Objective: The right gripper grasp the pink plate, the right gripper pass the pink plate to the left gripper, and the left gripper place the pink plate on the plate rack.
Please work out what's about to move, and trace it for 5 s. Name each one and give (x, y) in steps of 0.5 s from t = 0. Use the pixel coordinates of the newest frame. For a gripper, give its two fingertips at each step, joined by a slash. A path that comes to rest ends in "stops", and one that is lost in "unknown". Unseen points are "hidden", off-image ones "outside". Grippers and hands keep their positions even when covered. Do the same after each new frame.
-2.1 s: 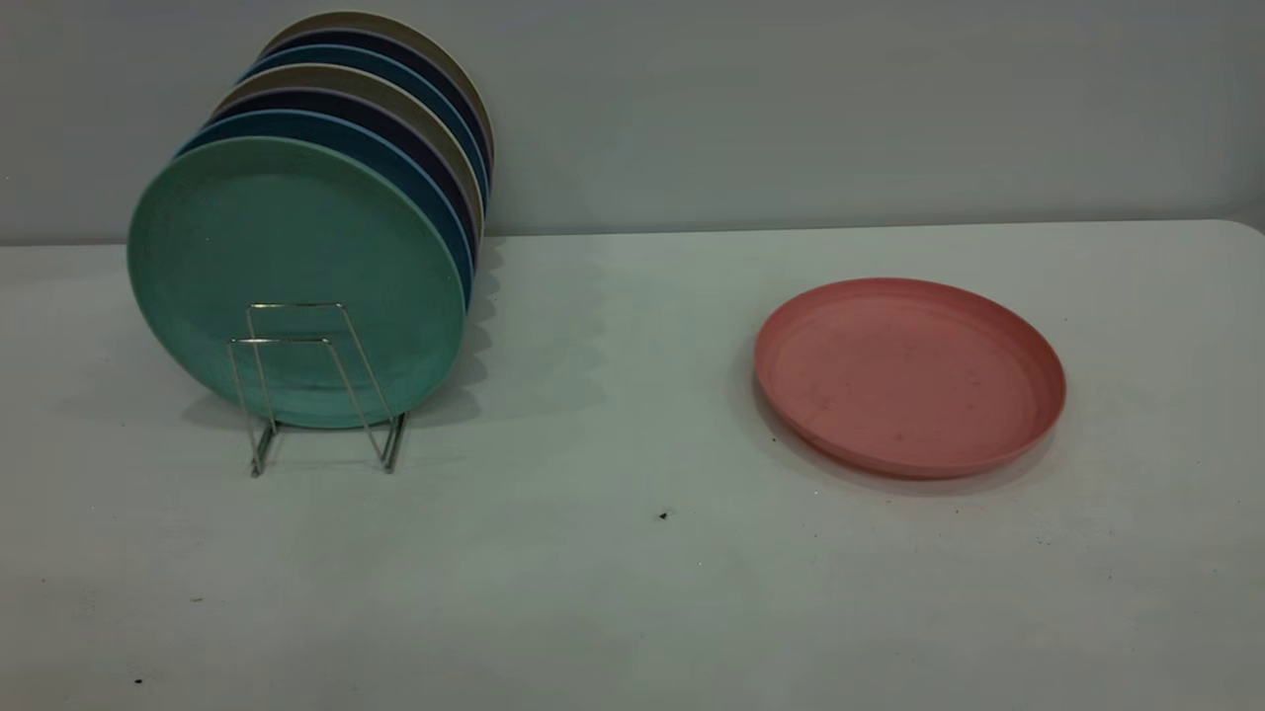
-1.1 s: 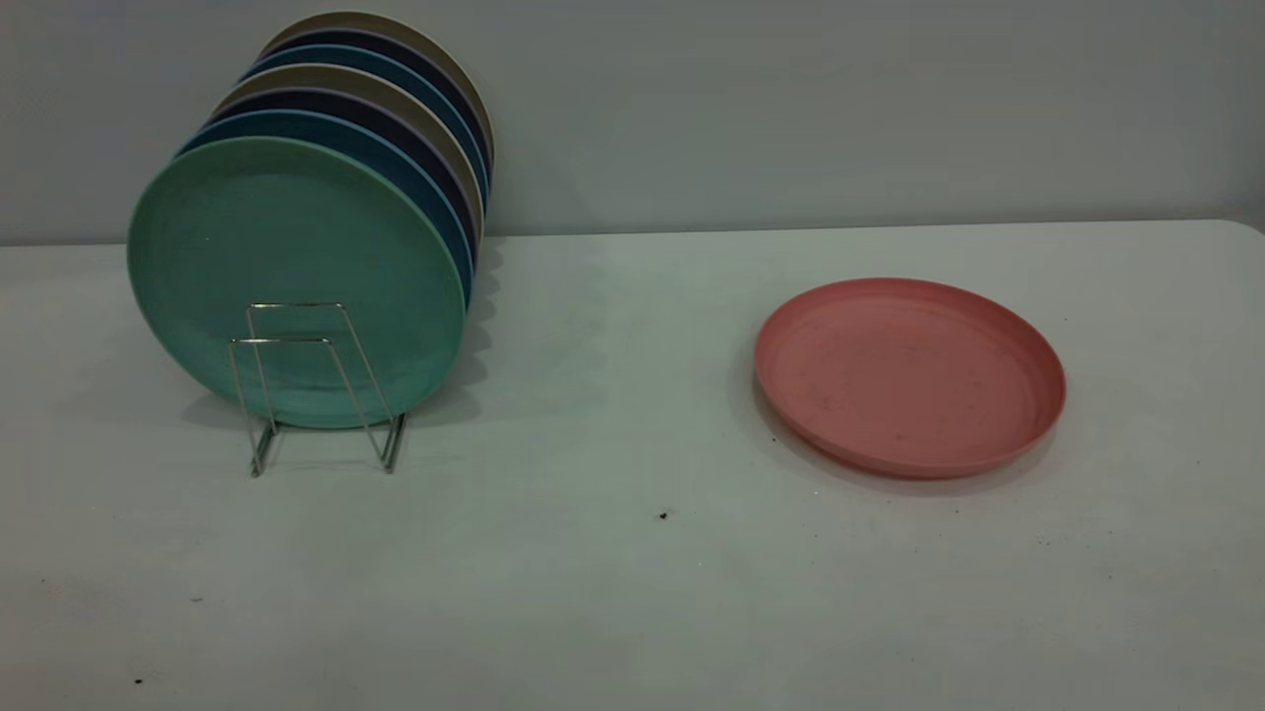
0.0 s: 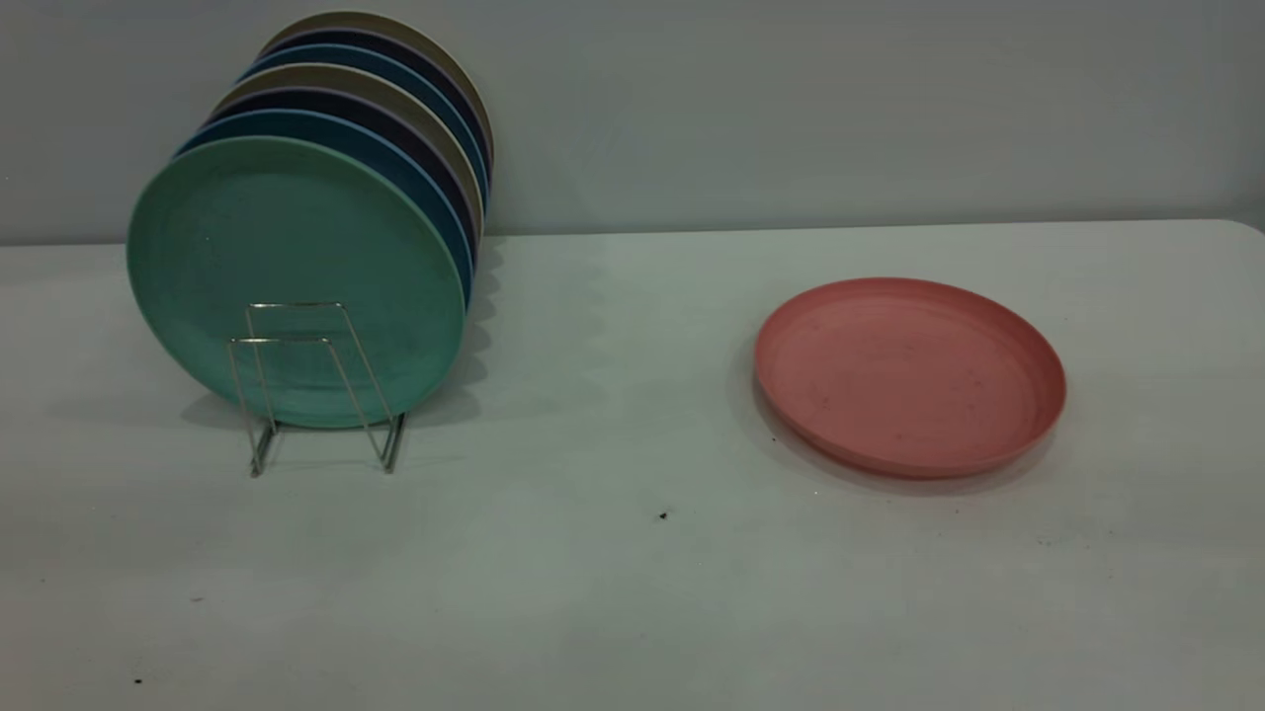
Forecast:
pink plate: (909, 377) (909, 377) (909, 377) (909, 377) (909, 377) (908, 378) (868, 387) (805, 368) (751, 363) (700, 365) (654, 367)
robot's left gripper: outside outside outside outside outside outside outside outside outside outside/(6, 246) (193, 302)/(224, 250)
robot's right gripper: outside (1211, 294)/outside (1049, 325)/(1120, 331) (1005, 363)/(1068, 367) (1017, 368)/(1080, 372) (1026, 400)/(1061, 402) (995, 363)/(997, 363) (946, 310)/(947, 311) (870, 294)/(871, 295) (838, 301)/(839, 301) (800, 312)/(800, 313)

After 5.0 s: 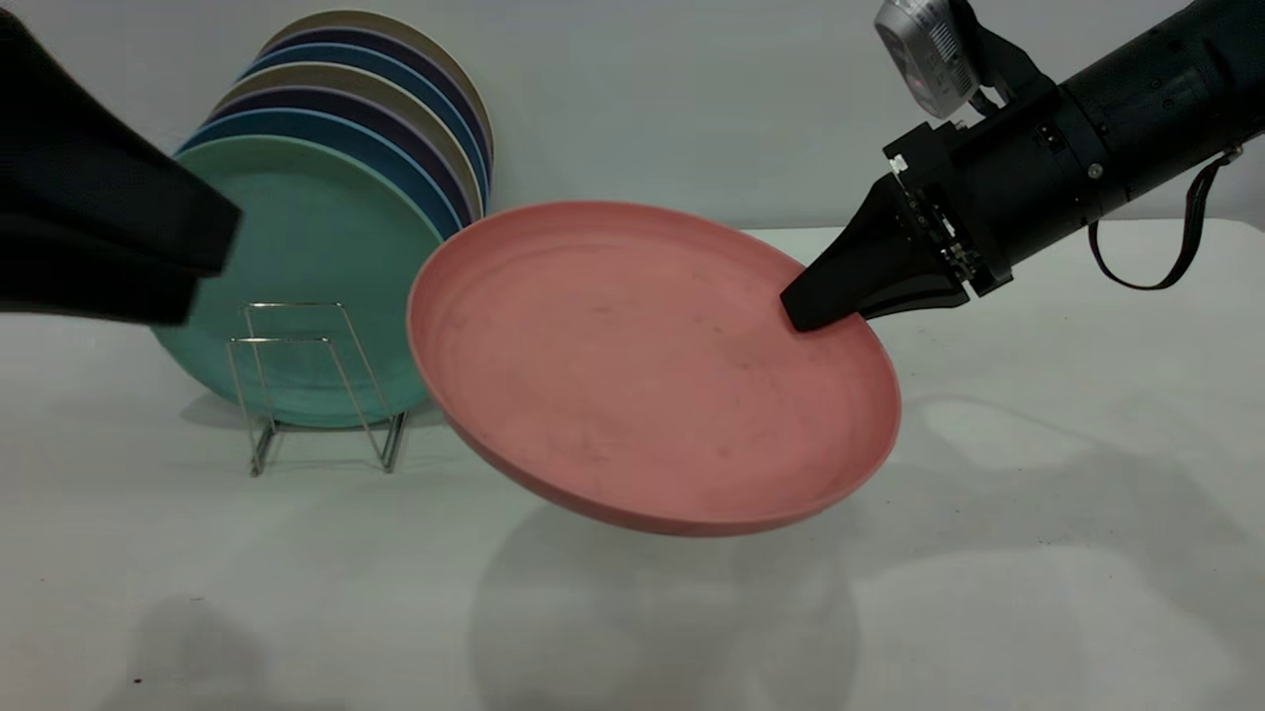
pink plate: (654, 367) (646, 366) (532, 425) (458, 420) (413, 408) (408, 419) (358, 481) (216, 507) (4, 442) (25, 333) (93, 219)
robot's left gripper: (181, 296)/(213, 246) (241, 304)/(275, 254) (292, 324)/(327, 277) (292, 339)/(328, 295) (314, 290)/(325, 273) (320, 293)/(329, 279) (279, 357)/(288, 350) (166, 401)/(176, 401) outside (58, 213)/(50, 231) (135, 80)/(129, 95)
robot's right gripper: (800, 312)/(801, 313) (794, 313)/(795, 314) (694, 354)/(695, 355) (661, 347)/(662, 348) (628, 319)/(629, 320) (601, 292)/(619, 309) (592, 233)/(644, 290) (770, 339)/(810, 357) (887, 363)/(925, 381) (899, 377)/(940, 395) (902, 379)/(943, 397)

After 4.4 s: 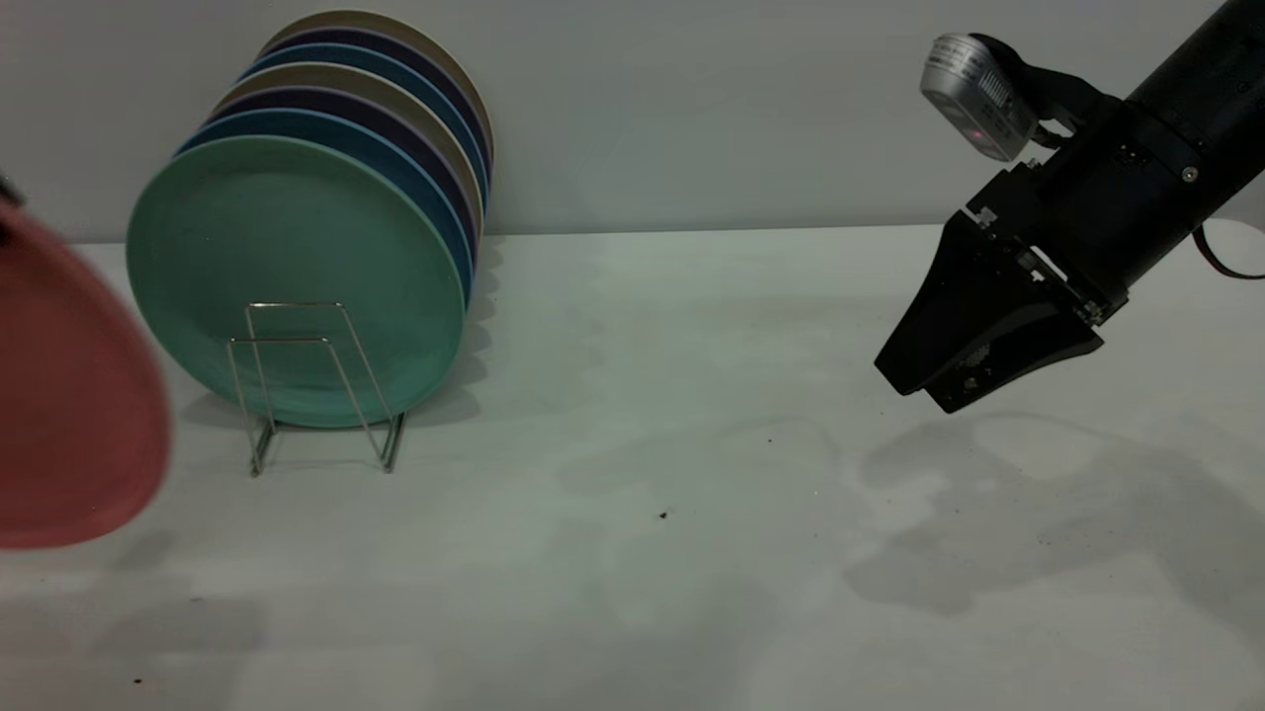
pink plate: (4, 369) (80, 240) (123, 169) (183, 149) (206, 192) (242, 262) (250, 296) (270, 317) (282, 313) stops
robot's left gripper: (7, 213)/outside (109, 110)/(103, 126) (158, 24)/(153, 38) (250, 19)/(245, 34) (277, 70)/(272, 83) (310, 151)/(306, 163) (319, 188)/(315, 200) (327, 166)/(305, 225) (285, 58)/(256, 128) outside outside
robot's right gripper: (897, 375)/(937, 393) (903, 380)/(943, 397) (902, 377)/(944, 392) (902, 376)/(944, 392) (902, 377)/(945, 392) (903, 377)/(946, 392) (906, 380)/(949, 395) (924, 395)/(968, 407) (923, 380)/(972, 388) (976, 402)/(1031, 405) (1181, 359)/outside

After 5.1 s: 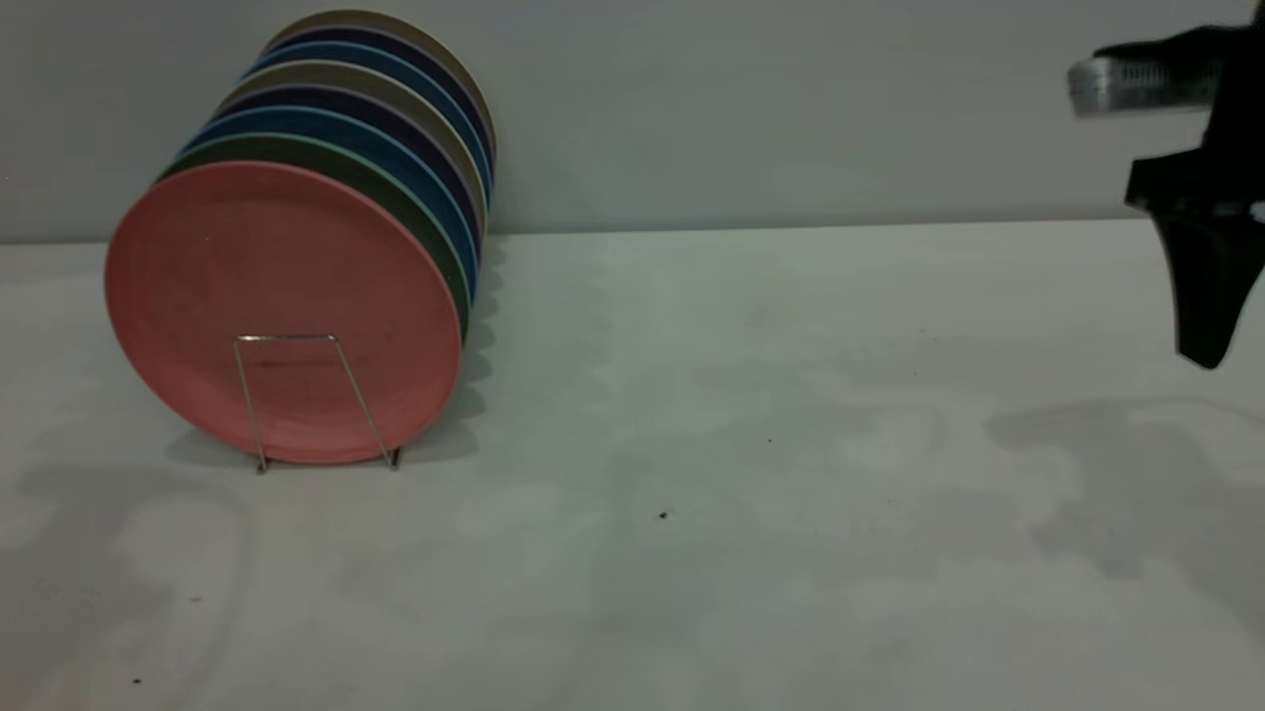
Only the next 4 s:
robot's right gripper: (1203, 348)/outside outside outside outside outside outside outside outside outside

